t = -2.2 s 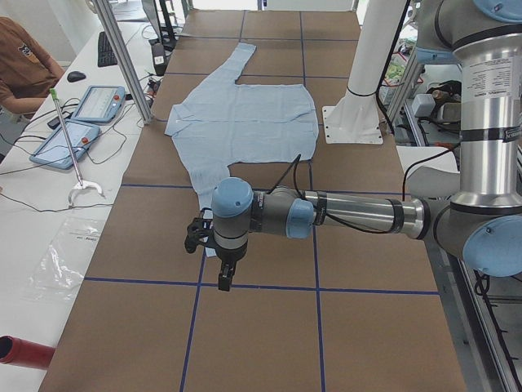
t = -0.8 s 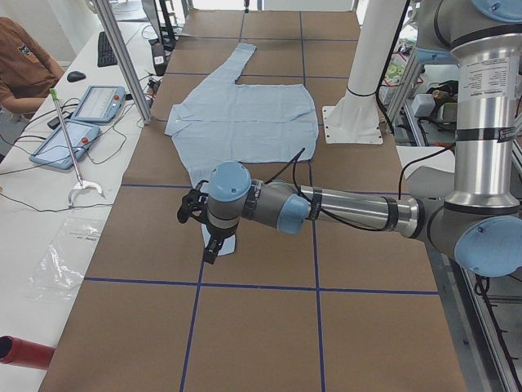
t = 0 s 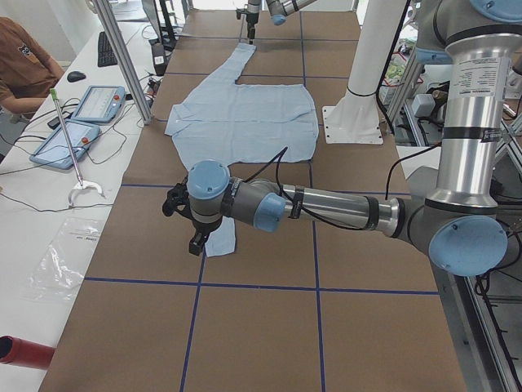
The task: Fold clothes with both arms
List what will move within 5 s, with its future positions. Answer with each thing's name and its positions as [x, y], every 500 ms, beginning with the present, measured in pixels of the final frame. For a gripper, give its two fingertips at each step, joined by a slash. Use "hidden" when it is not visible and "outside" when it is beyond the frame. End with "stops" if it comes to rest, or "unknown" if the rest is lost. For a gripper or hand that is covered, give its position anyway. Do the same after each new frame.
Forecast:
robot's left gripper: [200, 249]/[213, 223] [198, 247]/[212, 222] [198, 247]/[212, 221] [198, 248]/[212, 222] [198, 249]/[212, 224] [198, 252]/[211, 226] [197, 254]/[211, 228] [197, 254]/[211, 228] [194, 252]/[208, 226] [189, 249]/[201, 223] [202, 258]/[208, 233]
robot's right gripper: [251, 43]/[249, 37] [252, 48]/[250, 42] [251, 48]/[250, 47] [247, 44]/[247, 44] [228, 41]/[228, 41] [217, 61]/[217, 61] [217, 87]/[217, 87] [220, 113]/[220, 112] [224, 129]/[222, 125] [226, 131]/[223, 121] [227, 115]/[226, 105]

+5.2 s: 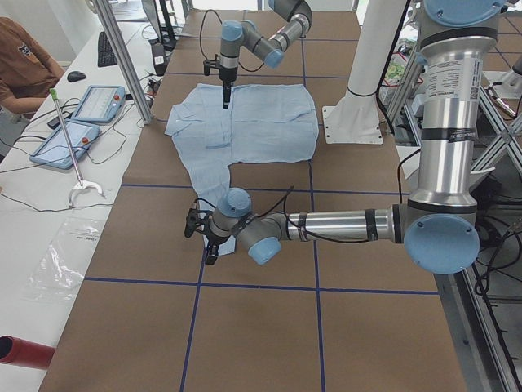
light blue shirt: [237, 136] [237, 136] [237, 136] [237, 136] [237, 136] [237, 134] [237, 132] [238, 129] [239, 125] stops
robot's left gripper: [209, 259]/[212, 236] [212, 258]/[215, 238] [212, 258]/[215, 241] [213, 258]/[215, 246] [214, 252]/[214, 251] [214, 245]/[214, 245] [215, 204]/[215, 204] [208, 139]/[208, 139] [220, 88]/[220, 88] [215, 75]/[215, 75] [218, 72]/[218, 72]
robot's right gripper: [225, 105]/[225, 95] [225, 84]/[223, 74] [225, 76]/[223, 67] [225, 75]/[223, 66] [227, 75]/[225, 66] [227, 75]/[225, 66] [227, 68]/[226, 59] [228, 53]/[227, 45] [230, 41]/[228, 33] stops

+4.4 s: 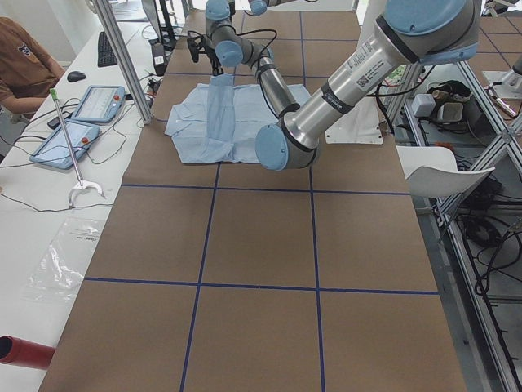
robot's left gripper: [216, 76]/[216, 76] [216, 72]/[216, 72] [219, 74]/[219, 74] [222, 83]/[222, 83] [234, 85]/[232, 78] [236, 97]/[230, 80] [253, 106]/[249, 88] [269, 108]/[265, 90] stops
robot's right gripper: [230, 40]/[229, 32] [231, 40]/[230, 32] [232, 40]/[231, 32] [232, 40]/[231, 32] [233, 41]/[232, 34] [237, 45]/[236, 38] [260, 63]/[259, 56] [283, 80]/[283, 72] [293, 86]/[293, 77] [296, 87]/[296, 81] [299, 88]/[299, 85]

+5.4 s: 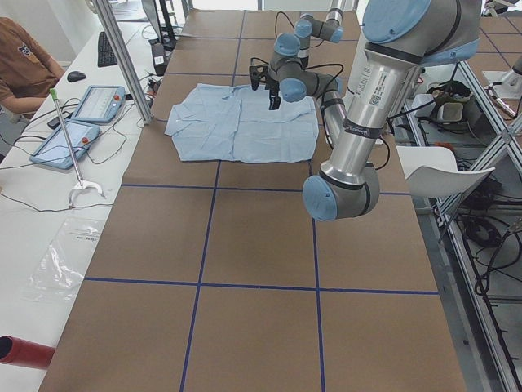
robot's left gripper: [271, 109]/[267, 91] [270, 110]/[267, 92] [275, 122]/[271, 104] [302, 148]/[298, 133] [307, 159]/[303, 148] [306, 163]/[302, 153] [305, 163]/[303, 156] [306, 162]/[304, 158] [305, 157]/[305, 157] [301, 156]/[301, 155] [299, 158]/[299, 158]
robot's right gripper: [300, 88]/[300, 85] [301, 87]/[301, 87] [300, 85]/[300, 85] [297, 83]/[297, 83] [295, 81]/[295, 81] [294, 81]/[294, 81] [294, 80]/[294, 80] [293, 80]/[293, 80] [291, 78]/[291, 78] [287, 74]/[287, 74] [287, 73]/[287, 73]

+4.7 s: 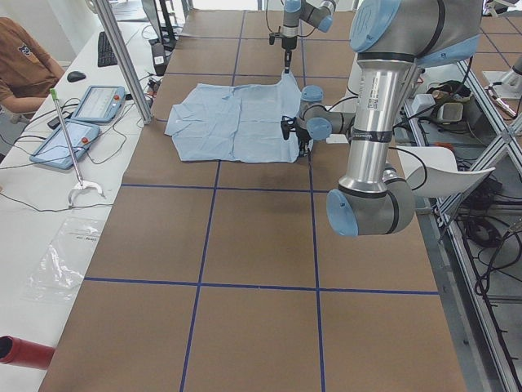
light blue shirt: [240, 121] [239, 121] [237, 120] [232, 120] [225, 119] [218, 118] [212, 118] [209, 119] stops
robot's left gripper: [300, 157]/[300, 157] [298, 157]/[298, 157] [292, 143]/[292, 143] [272, 134]/[272, 134] [247, 130]/[247, 130] [215, 134]/[215, 133] [193, 139]/[193, 139] [183, 145]/[183, 144] [179, 147]/[179, 147] [180, 149]/[179, 145] [181, 154]/[178, 138]
robot's right gripper: [287, 73]/[287, 73] [286, 73]/[286, 73] [278, 69]/[278, 69] [260, 62]/[260, 62] [237, 58]/[237, 58] [222, 62]/[222, 62] [214, 66]/[214, 66] [206, 66]/[206, 66] [203, 70]/[203, 70] stops

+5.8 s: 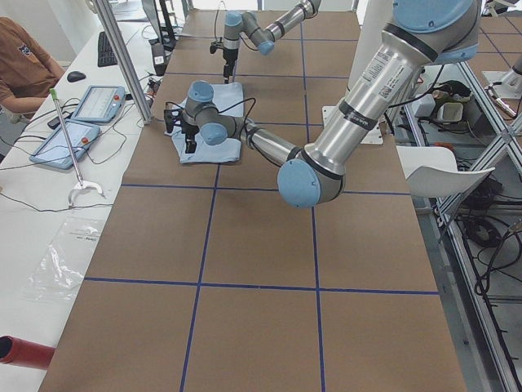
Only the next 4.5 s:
light blue shirt: [208, 122] [208, 122] [209, 122] [216, 117] [224, 112] [249, 104] [277, 96] [285, 93] stops
robot's left gripper: [188, 153]/[185, 134] [188, 152]/[185, 134] [188, 153]/[185, 134] [187, 152]/[184, 134] [191, 149]/[187, 130] [197, 144]/[193, 125] [202, 142]/[198, 123] [228, 134]/[224, 116] [260, 130]/[255, 115] [269, 129]/[263, 116]
robot's right gripper: [226, 83]/[230, 76] [234, 87]/[237, 80] [237, 88]/[238, 85] [242, 83]/[242, 83] [261, 70]/[261, 70] [299, 61]/[299, 61] [336, 66]/[336, 65] [313, 74]/[308, 71] [285, 60]/[282, 57] [279, 52]/[276, 50]

